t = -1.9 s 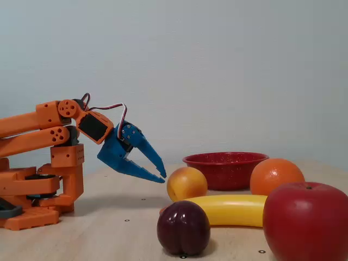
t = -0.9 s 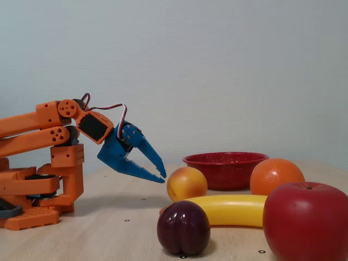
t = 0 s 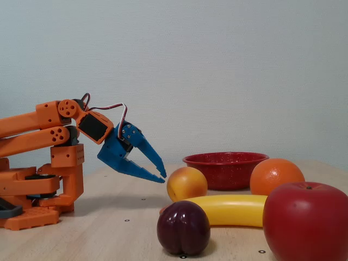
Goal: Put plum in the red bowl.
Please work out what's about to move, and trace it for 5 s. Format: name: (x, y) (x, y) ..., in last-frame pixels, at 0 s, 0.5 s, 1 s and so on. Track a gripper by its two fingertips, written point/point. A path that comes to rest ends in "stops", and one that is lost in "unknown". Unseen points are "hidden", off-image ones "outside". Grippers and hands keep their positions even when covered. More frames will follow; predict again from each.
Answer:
gripper: (157, 204)/(157, 204) (158, 193)/(158, 193) (154, 174)/(154, 174) (161, 154)/(161, 154) (170, 143)/(170, 143) (165, 157)/(165, 157) (154, 178)/(177, 174) (146, 203)/(199, 204) (150, 214)/(218, 217) (146, 220)/(213, 227) (152, 228)/(221, 234)

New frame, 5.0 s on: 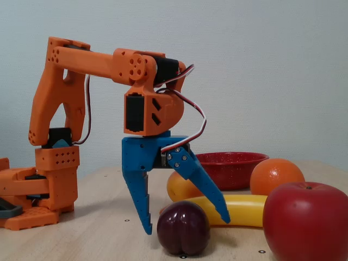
dark purple plum: (184, 228) (185, 228) (188, 228) (188, 228) (186, 228) (180, 232) (173, 235) (182, 234) (188, 233) stops
gripper: (152, 228)/(221, 234) (160, 232)/(227, 237) (162, 234)/(229, 238) (160, 241)/(223, 246) (160, 243)/(216, 247) (160, 243)/(211, 247) (163, 245)/(193, 247) (154, 240)/(196, 242) (159, 220)/(211, 219) (136, 214)/(195, 211) (138, 208)/(201, 202)

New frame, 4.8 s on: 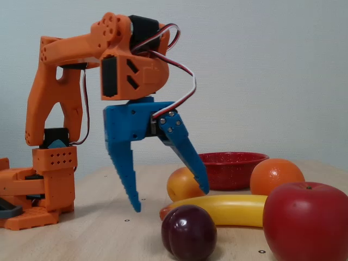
dark purple plum: (189, 233) (189, 233) (188, 233) (188, 233) (189, 233) (189, 233) (190, 233) (190, 233) (187, 231) (170, 221) (161, 202)
gripper: (138, 209)/(200, 203) (139, 216)/(202, 210) (145, 233)/(208, 225) (147, 245)/(209, 238) (162, 252)/(224, 243) (158, 255)/(219, 246) (163, 257)/(220, 248) (163, 258)/(216, 250) (163, 258)/(209, 251) (148, 246)/(192, 241) (135, 218)/(182, 213)

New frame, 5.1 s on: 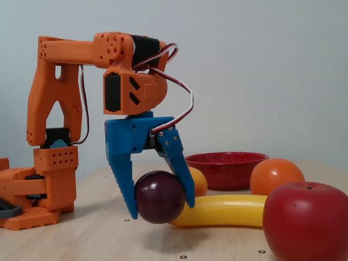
dark purple plum: (160, 197) (199, 140) (205, 98) (192, 93) (202, 113) (211, 142) (212, 162) (220, 168) (213, 171) stops
gripper: (137, 217)/(184, 213) (180, 161)/(224, 154) (196, 111)/(229, 99) (180, 110)/(204, 99) (197, 130)/(218, 118) (206, 158)/(223, 145) (205, 172)/(220, 160) (203, 172)/(222, 157) (212, 155)/(225, 143) (209, 145)/(209, 145) (207, 126)/(207, 126)

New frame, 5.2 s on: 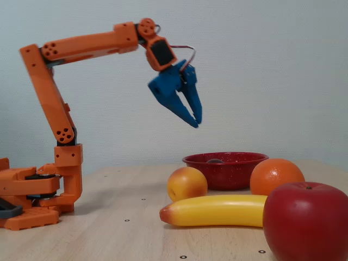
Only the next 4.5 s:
gripper: (198, 127)/(198, 127) (170, 113)/(170, 113) (138, 121)/(138, 121) (141, 141)/(141, 141) (162, 167)/(162, 167) (161, 200)/(161, 200) stops

